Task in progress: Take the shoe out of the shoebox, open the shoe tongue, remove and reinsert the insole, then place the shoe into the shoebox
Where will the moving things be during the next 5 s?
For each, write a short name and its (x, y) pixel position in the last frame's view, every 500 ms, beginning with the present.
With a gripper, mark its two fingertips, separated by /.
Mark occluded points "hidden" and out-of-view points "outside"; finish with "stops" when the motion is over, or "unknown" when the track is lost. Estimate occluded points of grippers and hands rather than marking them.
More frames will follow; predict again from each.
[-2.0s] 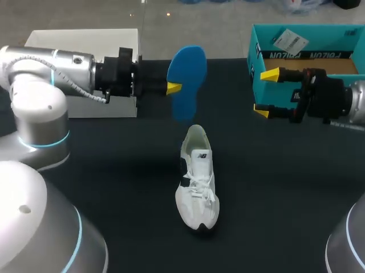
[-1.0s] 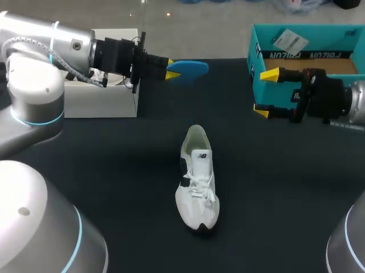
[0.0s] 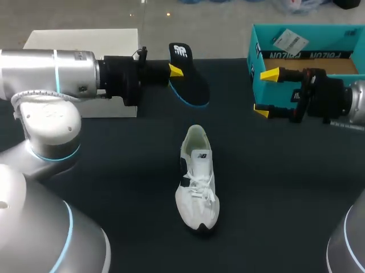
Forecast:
black and blue insole: (189, 77) (192, 82) (197, 81) (205, 87) (208, 92) (210, 95) (212, 95) (213, 94) (214, 94) (216, 93) (217, 92)
robot's left gripper: (182, 74)/(181, 76) (184, 80)/(184, 81) (192, 78)/(192, 80) (199, 85)/(199, 86) (203, 89)/(203, 91) (205, 92)/(205, 94) (208, 93)/(208, 95) (208, 92)/(208, 93) (209, 93)/(209, 97) (189, 91)/(184, 112) (151, 110)/(137, 131)
robot's right gripper: (260, 78)/(254, 106) (260, 78)/(254, 105) (249, 66)/(250, 88) (236, 83)/(237, 95) (223, 87)/(225, 97) (214, 96)/(216, 103) (212, 99)/(213, 103) (213, 96)/(213, 100) (213, 97)/(213, 99) (216, 96)/(216, 97) (218, 94)/(218, 95)

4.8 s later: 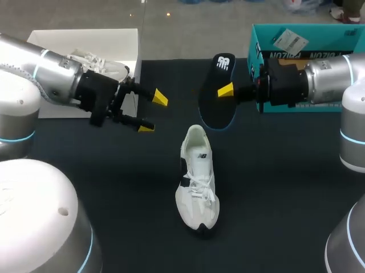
black and blue insole: (218, 93) (215, 92) (212, 91) (211, 83) (211, 86) (207, 89) (200, 93) (194, 96) (195, 94) (198, 94) (198, 103)
robot's left gripper: (167, 104)/(156, 126) (126, 119)/(108, 139) (95, 111)/(80, 132) (95, 108)/(80, 131) stops
robot's right gripper: (218, 95)/(218, 96) (215, 93)/(215, 94) (213, 94)/(213, 95) (210, 90)/(211, 91) (210, 90)/(210, 91) (205, 99)/(206, 99) (195, 102)/(195, 102) (194, 105)/(194, 105) (195, 106)/(195, 105) (198, 107)/(198, 106) (197, 115)/(198, 114)

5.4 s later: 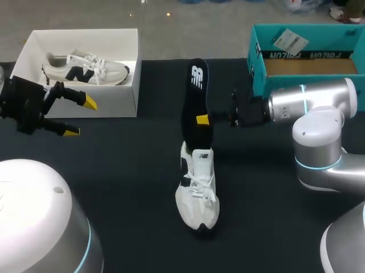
black and blue insole: (197, 109) (197, 119) (196, 128) (197, 133) (198, 138) (199, 143) (199, 148) (200, 154) (200, 164) (199, 167) (199, 171)
robot's right gripper: (197, 120)/(197, 120) (196, 129)/(197, 129) (197, 142)/(197, 141) (196, 139)/(199, 135) (197, 130)/(198, 130) (199, 147)/(199, 146) (194, 131)/(198, 127) (197, 135)/(198, 135) (196, 146)/(197, 145) (194, 134)/(196, 132) (195, 148)/(195, 147)

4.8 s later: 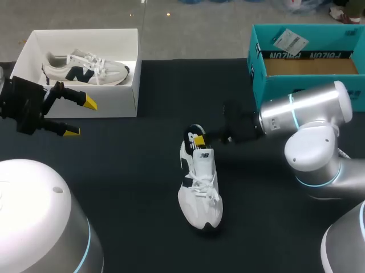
black and blue insole: (199, 169) (200, 173) (200, 173) (200, 178) stops
robot's right gripper: (195, 142)/(195, 142) (194, 148)/(196, 146) (194, 137)/(195, 136) (194, 146)/(195, 145) (191, 143)/(195, 139) (192, 141)/(192, 141) (191, 145)/(191, 145) (185, 145)/(193, 136) (186, 137)/(199, 123) (195, 132)/(199, 128) (194, 128)/(194, 128)

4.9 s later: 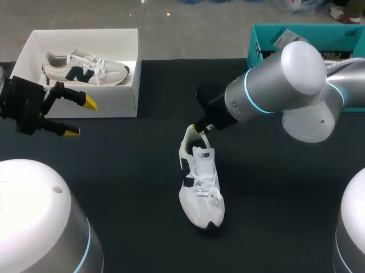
robot's right gripper: (195, 128)/(195, 128) (194, 134)/(194, 134) (198, 136)/(198, 136) (191, 144)/(191, 144) (196, 152)/(196, 152) (191, 150)/(191, 150) (194, 156)/(194, 156) (196, 145)/(196, 145) (198, 155)/(198, 155) (197, 153)/(197, 153) (201, 157)/(201, 157)

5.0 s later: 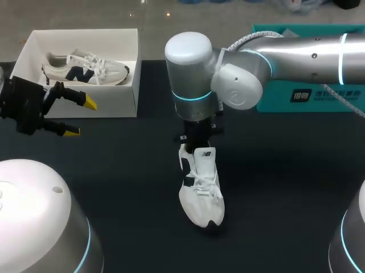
robot's right gripper: (201, 157)/(201, 157) (200, 156)/(200, 156) (205, 158)/(205, 158) (200, 163)/(210, 161) (190, 165)/(218, 159) (189, 161)/(219, 155) (191, 156)/(221, 150) (202, 155)/(225, 152) (212, 158)/(213, 158) (208, 161)/(208, 161) (203, 160)/(203, 160)

